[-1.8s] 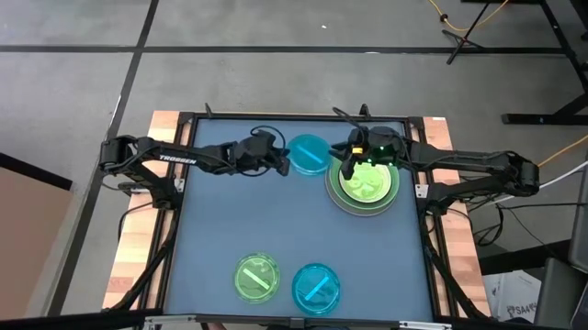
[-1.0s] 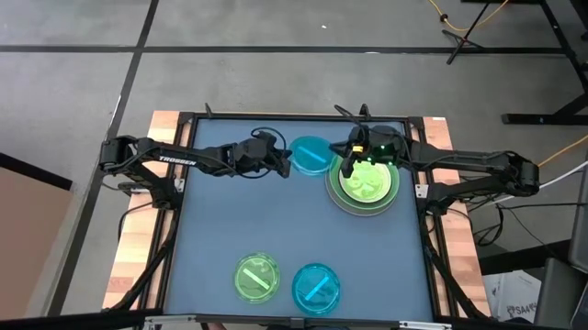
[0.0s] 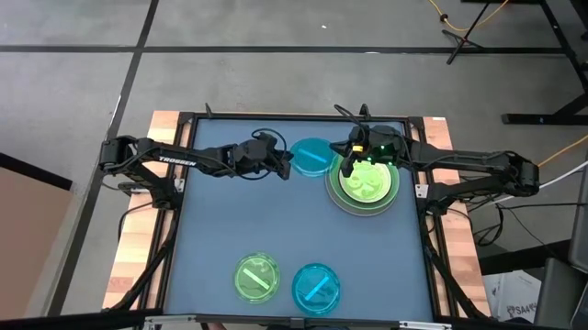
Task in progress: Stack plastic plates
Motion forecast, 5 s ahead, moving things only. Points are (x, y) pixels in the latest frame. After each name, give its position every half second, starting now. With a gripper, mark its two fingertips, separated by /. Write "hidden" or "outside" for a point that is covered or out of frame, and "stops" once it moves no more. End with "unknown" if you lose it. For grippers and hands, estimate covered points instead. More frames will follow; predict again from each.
translucent blue plate: (312, 158) (328, 163) (343, 169) (358, 174) (361, 176) (363, 178) stops
robot's left gripper: (290, 153)/(293, 155) (290, 152)/(294, 155) (290, 153)/(294, 155) (290, 155)/(294, 157) (290, 155)/(294, 157) (290, 155)/(294, 157) (290, 155)/(294, 157) (290, 155)/(294, 157) (290, 155)/(294, 157) (292, 162)/(295, 165) (292, 199)/(293, 204)
robot's right gripper: (331, 146)/(331, 146) (336, 143)/(336, 143) (345, 141)/(345, 141) (367, 156)/(367, 156) (377, 160)/(377, 160) (376, 164)/(376, 164) (377, 163)/(377, 163) (377, 163)/(379, 161) stops

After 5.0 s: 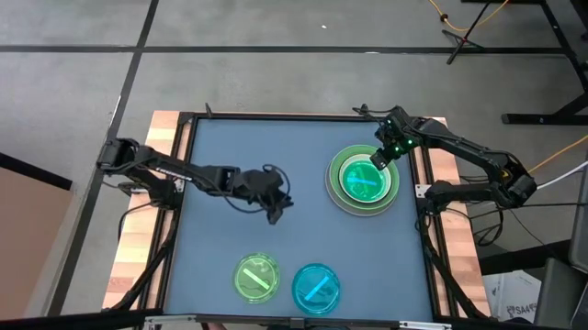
translucent green plate: (256, 278) (256, 278) (256, 278) (256, 278) (256, 278) (256, 278) (258, 274) (264, 266) (269, 258) (277, 239) (293, 207)
robot's left gripper: (292, 199)/(293, 204) (270, 237)/(270, 243) (249, 248)/(250, 254) (249, 248)/(250, 254) (249, 249)/(250, 255) (252, 252)/(253, 258) (252, 253)/(253, 257) (252, 255)/(252, 255) (257, 246)/(257, 246) (268, 219)/(268, 219) (279, 187)/(279, 187)
robot's right gripper: (375, 160)/(377, 158) (375, 160)/(377, 158) (375, 160)/(378, 158) (375, 160)/(377, 158) (375, 160)/(377, 158) (375, 160)/(377, 157) (375, 160)/(377, 158) (375, 160)/(377, 158) (375, 160)/(377, 158) (366, 158)/(368, 156) (350, 151)/(352, 149)

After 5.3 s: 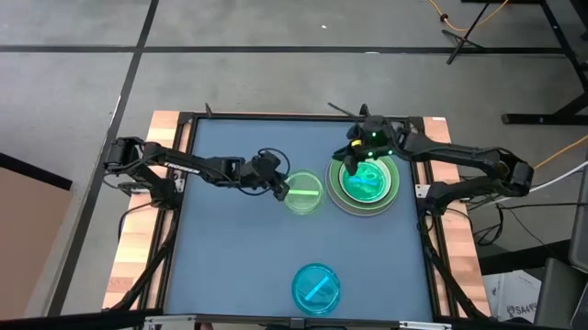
translucent green plate: (303, 192) (306, 188) (308, 187) (311, 186) (311, 186) (312, 185) (316, 181) (330, 179) (349, 181) (362, 178) (365, 178)
robot's right gripper: (334, 156)/(335, 154) (320, 169)/(322, 166) (321, 168)/(322, 165) (321, 169)/(323, 167) (322, 168)/(322, 168) (322, 168)/(322, 168) (324, 162)/(324, 162) (336, 159)/(336, 159) (354, 162)/(354, 162) (367, 160)/(367, 160) (372, 157)/(372, 157)

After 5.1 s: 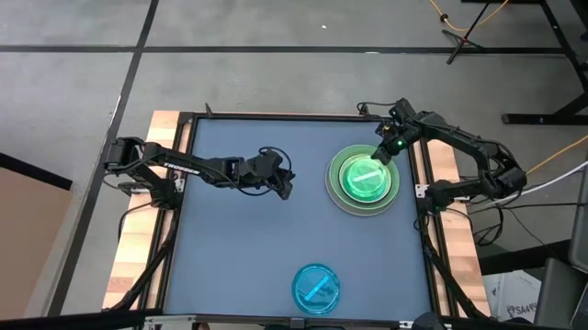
robot's right gripper: (372, 157)/(372, 157) (374, 158)/(374, 158) (374, 158)/(374, 158) (372, 159)/(376, 157) (370, 166)/(373, 163) (368, 163)/(371, 160) (352, 168)/(355, 164) (337, 199)/(336, 193) (343, 233)/(341, 226) (341, 242)/(341, 235) (342, 252)/(343, 246)

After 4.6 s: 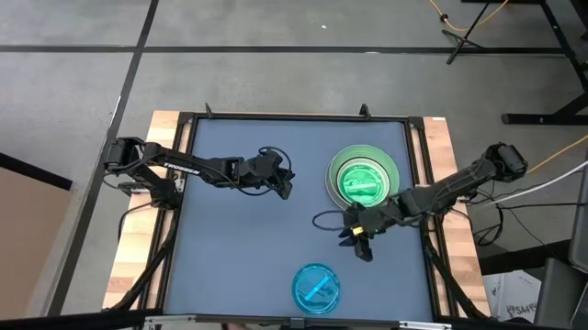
robot's left gripper: (293, 172)/(295, 175) (293, 172)/(295, 175) (293, 172)/(295, 175) (293, 173)/(295, 175) (294, 182)/(296, 184) (294, 192)/(296, 196) (294, 200)/(295, 203) stops
robot's right gripper: (340, 244)/(340, 238) (341, 253)/(342, 247) (338, 260)/(339, 254) (341, 267)/(342, 261) (336, 261)/(338, 256) (327, 266)/(330, 260) (326, 268)/(329, 262) (326, 272)/(328, 266) stops

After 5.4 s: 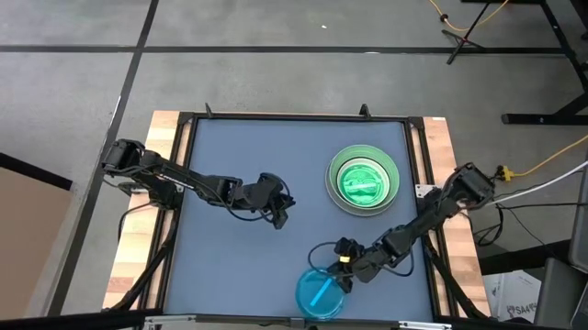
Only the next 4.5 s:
translucent blue plate: (320, 293) (321, 265) (334, 232) (348, 207) (361, 183) stops
robot's right gripper: (327, 270)/(327, 270) (329, 245)/(329, 245) (345, 211)/(345, 211) (361, 184)/(361, 184) (372, 167)/(372, 167) (376, 159)/(376, 159) (375, 160)/(375, 160) (375, 162)/(375, 162) (375, 163)/(375, 163) (372, 166)/(372, 166)

